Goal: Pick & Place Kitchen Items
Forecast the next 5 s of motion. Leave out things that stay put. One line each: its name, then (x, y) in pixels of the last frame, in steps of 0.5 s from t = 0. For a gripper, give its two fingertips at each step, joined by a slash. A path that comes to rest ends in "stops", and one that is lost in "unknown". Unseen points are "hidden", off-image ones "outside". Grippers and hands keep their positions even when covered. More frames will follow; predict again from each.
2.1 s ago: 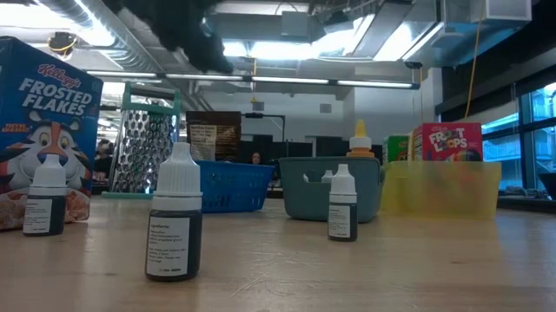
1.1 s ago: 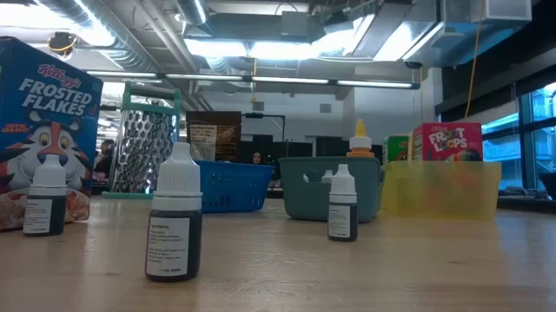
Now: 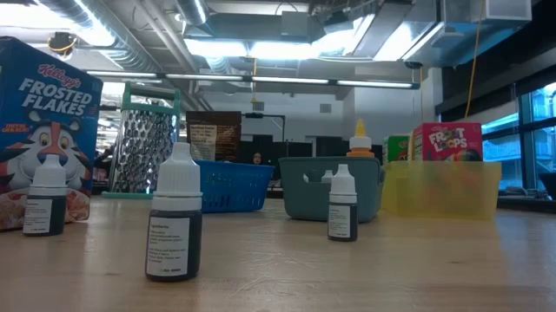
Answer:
small dark dropper bottle with white cap: (342, 204) (342, 204) (342, 204) (342, 204) (342, 204) (342, 204) (343, 204) (346, 204) (349, 204) (351, 205) (354, 206)
robot's right gripper: outside outside/(372, 14) (398, 111)/(358, 115) (388, 137)/(348, 139) (378, 145)/(341, 147) (382, 163)/(343, 163) (375, 176)/(337, 177) (371, 176)/(335, 177) (374, 193)/(338, 193) (366, 203)/(334, 205) (365, 203)/(342, 205)

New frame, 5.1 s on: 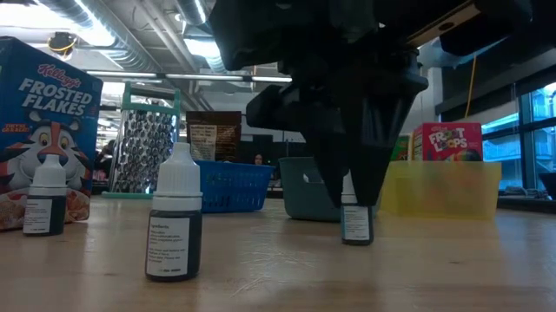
small dark dropper bottle with white cap: (355, 206) (362, 161) (356, 114) (320, 65) (311, 61) (312, 100) (317, 151) (314, 165) (314, 185) (313, 192) (313, 192)
robot's right gripper: (365, 203)/(345, 204) (366, 172)/(351, 174) (363, 110)/(356, 111) (317, 60)/(316, 62) (307, 57)/(307, 61) (316, 102)/(316, 104) (315, 154)/(315, 154) (309, 169)/(309, 169) (313, 183)/(313, 183) (311, 192)/(311, 191) (310, 191)/(310, 192)

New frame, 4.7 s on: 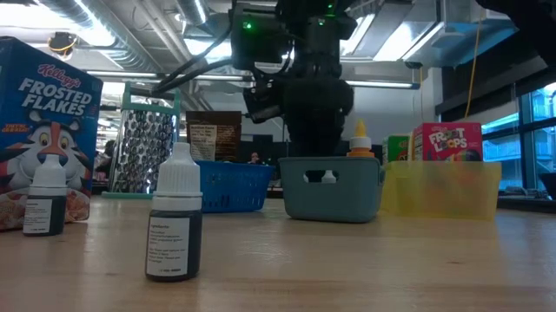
robot's right gripper: (312, 191)/(311, 192) (310, 191)/(310, 192) (317, 188)/(317, 187) (322, 188)/(320, 187) (312, 157)/(312, 158) (323, 110)/(320, 117) (344, 88)/(336, 99) (320, 31)/(298, 52) (298, 6)/(271, 33) (232, 39)/(205, 59) (178, 21)/(168, 56)

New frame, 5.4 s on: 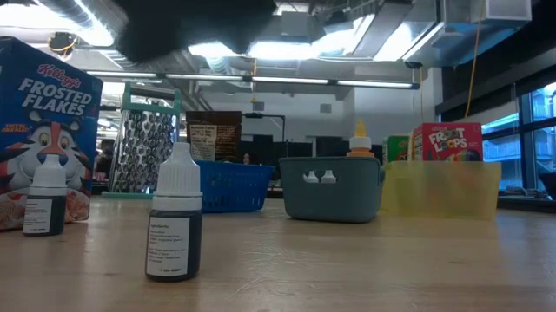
small dark dropper bottle with white cap: (175, 214) (175, 214) (175, 214) (175, 214) (176, 214) (187, 202) (239, 136) (290, 70) (340, 55) (351, 45) hidden
robot's left gripper: outside outside outside outside outside outside outside outside outside (169, 24)/outside (186, 38)/(157, 20)
robot's right gripper: (126, 8)/(132, 54) (188, 156)/(187, 161) (169, 175)/(172, 178) (160, 170)/(165, 173) (159, 210)/(164, 204) (155, 205)/(158, 203) (145, 173)/(150, 175) (263, 64)/(263, 77) (343, 54)/(338, 60) (345, 57)/(339, 63) outside

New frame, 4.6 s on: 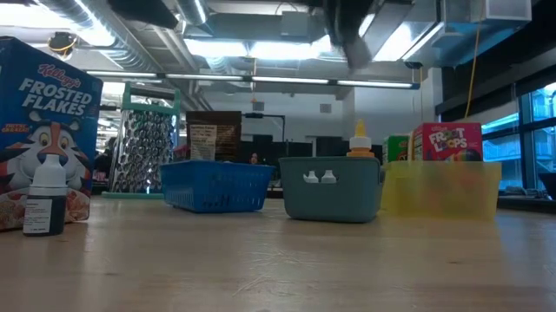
small dark dropper bottle with white cap: (352, 42) hidden (391, 25) (345, 95) (339, 139) (337, 159) hidden hidden hidden hidden hidden
robot's left gripper: (172, 25)/outside (184, 47)/(157, 33) (187, 59)/(165, 48) (188, 60)/(165, 47) stops
robot's right gripper: (346, 40)/(340, 46) outside (377, 22)/(373, 28) (340, 96)/(337, 100) (333, 141)/(331, 142) (331, 152)/(329, 153) (326, 171)/(324, 171) (329, 173)/(327, 173) (330, 173)/(328, 173) (333, 174)/(331, 174) (335, 175)/(332, 175)

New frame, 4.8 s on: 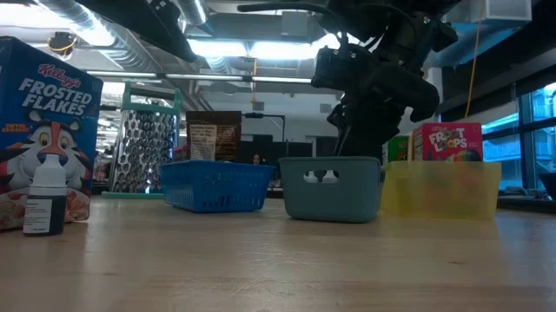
robot's right gripper: (335, 175)/(332, 175) (335, 175)/(332, 175) (337, 176)/(334, 176) (335, 183)/(331, 182) (337, 185)/(333, 184) (337, 187)/(333, 186) (320, 145)/(317, 145) (360, 135)/(357, 136) (361, 143)/(358, 143) (361, 153)/(357, 153) (365, 159)/(360, 159)

